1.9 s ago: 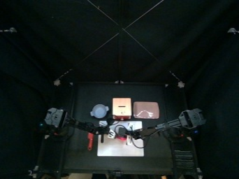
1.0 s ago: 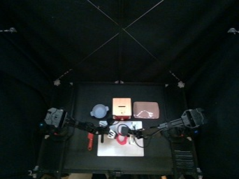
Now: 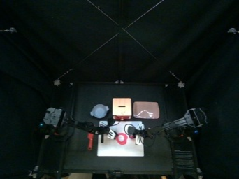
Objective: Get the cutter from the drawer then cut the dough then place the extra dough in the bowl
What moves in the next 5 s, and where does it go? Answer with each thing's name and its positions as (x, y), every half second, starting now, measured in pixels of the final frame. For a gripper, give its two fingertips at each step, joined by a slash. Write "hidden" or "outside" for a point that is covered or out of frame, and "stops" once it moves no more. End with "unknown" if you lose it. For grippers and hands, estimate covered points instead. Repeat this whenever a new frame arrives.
left gripper: (117, 136)/(118, 135) (118, 136)/(118, 135) (117, 136)/(118, 134) (117, 135)/(118, 134) (120, 137)/(121, 134) (121, 138)/(122, 133) (120, 138)/(121, 131) (119, 138)/(121, 130) (120, 137)/(121, 132) stops

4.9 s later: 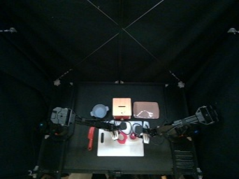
pink dough ring: (122, 138) (119, 136) (119, 135) (115, 127) (110, 119) (101, 111) (100, 111) (100, 112) (100, 112) stops
left gripper: (120, 135)/(120, 133) (118, 133)/(118, 132) (117, 132)/(118, 130) (114, 125)/(114, 123) (109, 118)/(109, 116) (100, 110)/(100, 109) (100, 111)/(99, 110) (100, 112)/(100, 110) (101, 111)/(100, 109) (100, 109)/(100, 108) (99, 109)/(99, 107)

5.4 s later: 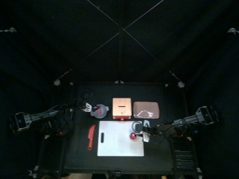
left gripper: (99, 108)/(99, 107) (99, 110)/(98, 105) (100, 115)/(99, 109) (101, 120)/(100, 113) (101, 125)/(101, 116) (99, 127)/(98, 116) (94, 127)/(94, 116) (90, 127)/(90, 116) (87, 126)/(87, 115) stops
right gripper: (135, 136)/(135, 134) (135, 136)/(135, 134) (135, 136)/(135, 133) (135, 136)/(135, 133) (135, 136)/(134, 132) (136, 136)/(135, 129) (138, 135)/(137, 127) (142, 134)/(141, 125) (147, 132)/(146, 123) (152, 129)/(152, 120) (153, 129)/(154, 120)

